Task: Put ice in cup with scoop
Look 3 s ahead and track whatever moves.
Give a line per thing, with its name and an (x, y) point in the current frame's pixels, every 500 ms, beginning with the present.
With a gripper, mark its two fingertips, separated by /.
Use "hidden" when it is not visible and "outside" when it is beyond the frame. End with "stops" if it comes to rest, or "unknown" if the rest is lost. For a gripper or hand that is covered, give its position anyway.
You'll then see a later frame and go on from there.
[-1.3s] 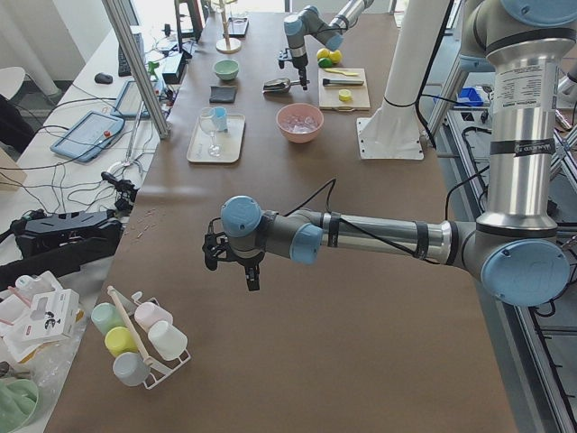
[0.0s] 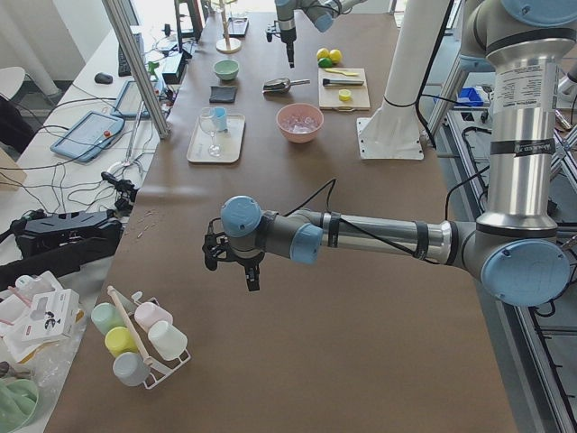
robot's right gripper: (294, 64)/(293, 54) (291, 41)/(290, 31) (297, 14)/(295, 6) (304, 5)/outside stops

